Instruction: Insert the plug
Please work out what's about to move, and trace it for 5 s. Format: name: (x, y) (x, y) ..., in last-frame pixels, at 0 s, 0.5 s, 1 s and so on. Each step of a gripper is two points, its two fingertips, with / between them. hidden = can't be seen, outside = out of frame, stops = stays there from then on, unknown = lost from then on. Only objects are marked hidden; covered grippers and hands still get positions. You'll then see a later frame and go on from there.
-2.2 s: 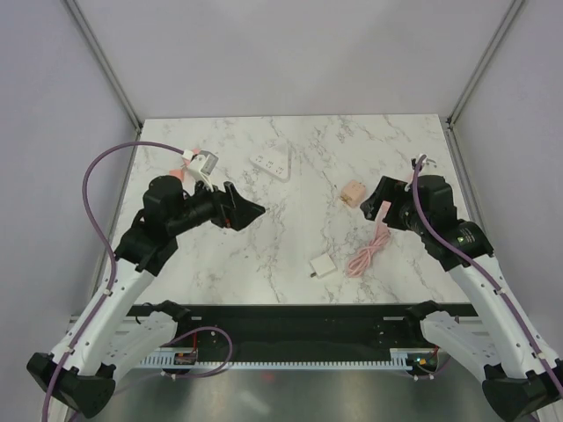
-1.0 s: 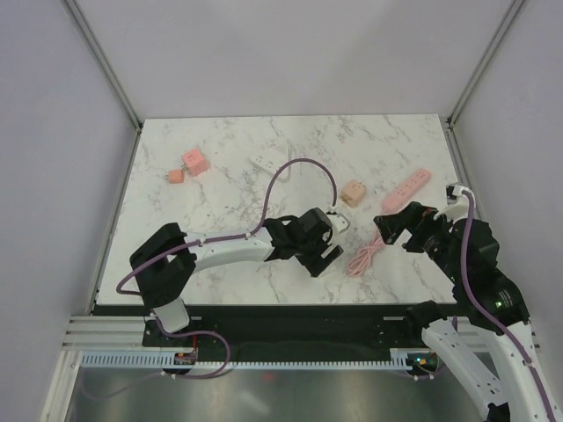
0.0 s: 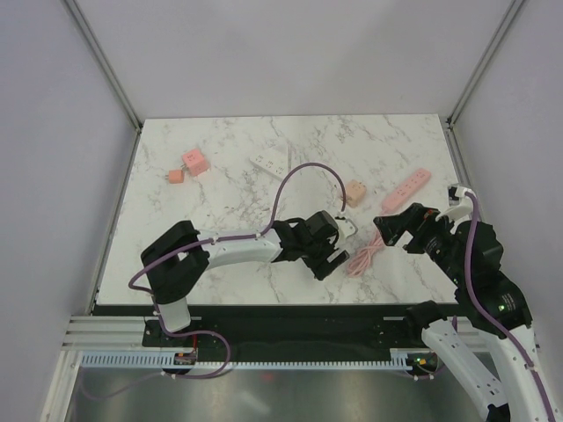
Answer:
white plug adapter: hidden hidden (324, 240) (320, 246) (317, 249) (319, 249) hidden hidden hidden hidden hidden
robot's left gripper: (315, 250)/(330, 273) (315, 255)/(330, 276) (318, 263)/(328, 275) (315, 244)/(317, 251) (311, 250)/(309, 253) (317, 250)/(315, 251) (318, 238)/(316, 239) (267, 195)/(291, 195) (263, 212)/(287, 218) (269, 219)/(293, 227) (270, 223)/(294, 230)
robot's right gripper: (376, 217)/(402, 220) (375, 218)/(400, 221) (363, 217)/(388, 216) (333, 232)/(340, 197) (337, 259)/(330, 222) (329, 265)/(318, 230) (317, 242)/(316, 228) (378, 178)/(388, 173) (407, 168)/(417, 163) (427, 170)/(436, 164) (422, 176)/(428, 170)

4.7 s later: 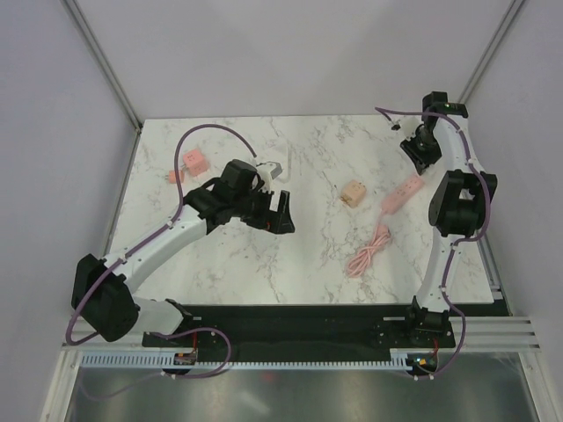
white plug adapter: hidden hidden hidden hidden hidden hidden hidden hidden (354, 164) (345, 169) (340, 178)
pink power strip: (405, 193) (405, 192) (405, 193) (405, 193) (406, 193) (415, 202) (421, 207) stops
robot's left gripper: (270, 221)/(294, 229) (270, 224)/(294, 232) (270, 224)/(294, 232) (270, 224)/(294, 232) (269, 223)/(293, 231) (268, 223)/(292, 231) (266, 222)/(291, 231) (278, 211)/(299, 216) (306, 171)/(313, 180) (330, 172)/(333, 183) (336, 173)/(336, 178)
robot's right gripper: (421, 173)/(429, 167) (428, 173)/(434, 167) (426, 176)/(431, 170) (425, 178)/(431, 172) (420, 178)/(426, 172) (417, 190)/(423, 185) (415, 182)/(423, 177) (392, 145)/(401, 141) (354, 128)/(359, 126) (335, 142)/(336, 140) (326, 153)/(326, 151)

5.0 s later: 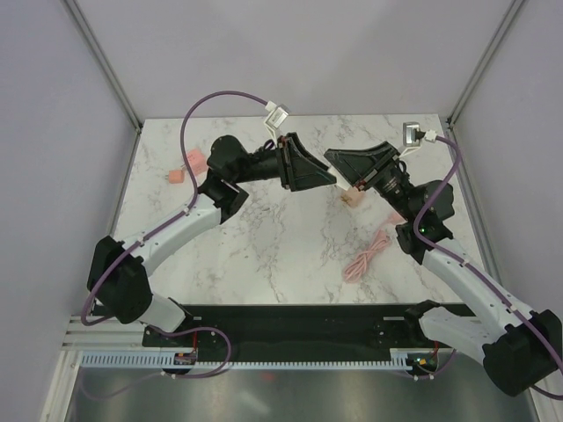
white plug adapter: (340, 178) (339, 182) (312, 185) (293, 187) (281, 189) (281, 189) (280, 189) (280, 189) (280, 189) (280, 190) (289, 193)
pink power strip: (421, 207) (421, 207) (421, 207) (421, 207) (420, 206) (418, 206) (416, 205) (393, 191) (386, 192) stops
robot's left gripper: (336, 172)/(336, 178) (336, 176)/(335, 178) (304, 186)/(308, 186) (276, 187)/(283, 188) (272, 191)/(280, 193) (272, 192)/(279, 194) (271, 192)/(278, 193) (271, 191)/(278, 193) (270, 191)/(278, 193) (270, 193)/(278, 195) (278, 196)/(285, 198)
robot's right gripper: (326, 153)/(327, 151) (323, 154)/(326, 154) (363, 154)/(380, 169) (424, 182)/(437, 200) (409, 206)/(420, 226) (402, 201)/(412, 217) (405, 204)/(411, 216) (379, 185)/(380, 190) (380, 200)/(385, 208) (389, 203)/(397, 213) (396, 199)/(404, 206)

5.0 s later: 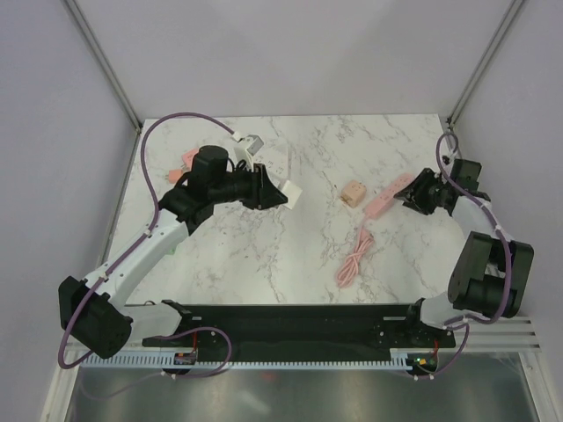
white plug adapter: (289, 193) (309, 213) (310, 225) (310, 231) (322, 211) hidden hidden hidden hidden hidden hidden
robot's left gripper: (280, 196)/(287, 198) (302, 211)/(302, 216) (305, 224)/(304, 230) (305, 229)/(305, 234) (305, 218)/(308, 232) (288, 195)/(299, 200) (356, 192)/(357, 192) (376, 195)/(376, 195) (380, 206)/(380, 206) stops
robot's right gripper: (395, 195)/(403, 202) (345, 191)/(351, 181) (325, 216)/(328, 202) (313, 231)/(317, 221) (316, 225)/(318, 219) (380, 185)/(389, 182) (409, 171)/(418, 167) (413, 168)/(422, 163) (412, 173)/(420, 168) (419, 183)/(426, 178) (418, 181)/(424, 175)

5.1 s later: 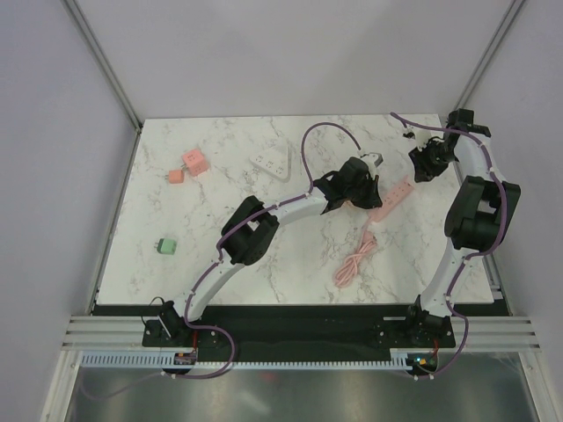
robot's left gripper: (381, 205)/(381, 205) (381, 205)/(381, 205) (381, 205)/(381, 205) (381, 205)/(381, 205) (381, 205)/(381, 205) (381, 205)/(381, 205) (380, 204)/(382, 205) (373, 203)/(385, 207) (357, 193)/(377, 200) (335, 185)/(356, 196) (339, 184)/(359, 196)
robot's right gripper: (417, 180)/(423, 174) (418, 181)/(424, 175) (418, 182)/(423, 177) (417, 185)/(423, 179) (415, 186)/(420, 180) (413, 185)/(419, 179) (411, 187)/(420, 178) (406, 186)/(421, 174) (398, 141)/(422, 126) (380, 118)/(406, 121) (373, 140)/(396, 146)

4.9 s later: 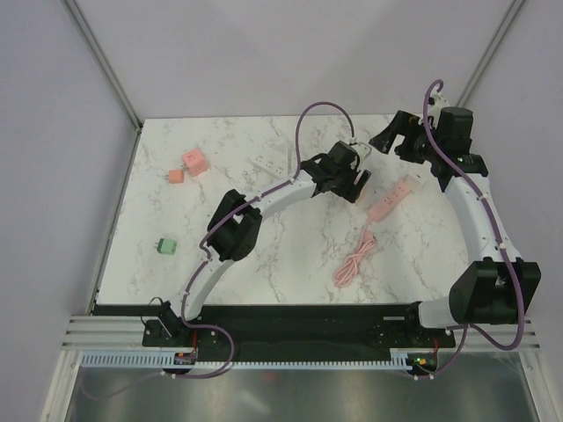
beige cube adapter: (355, 191) hidden hidden (357, 186) (357, 186) (357, 186) hidden (315, 184) (304, 193) stops
robot's left gripper: (339, 185)/(358, 197) (341, 185)/(360, 197) (342, 183)/(363, 194) (325, 200)/(344, 207) (281, 176)/(299, 173) (278, 173)/(296, 169) (275, 176)/(291, 171) (285, 180)/(299, 173) (302, 196)/(313, 190) (303, 196)/(312, 191) (306, 192)/(313, 183)
robot's right gripper: (372, 141)/(396, 148) (373, 138)/(395, 145) (371, 137)/(394, 144) (371, 149)/(395, 157) (345, 175)/(370, 174) (343, 185)/(367, 183) (343, 194)/(361, 189) (311, 199)/(323, 183) (303, 205)/(314, 188) (303, 204)/(315, 188) (314, 197)/(331, 173)

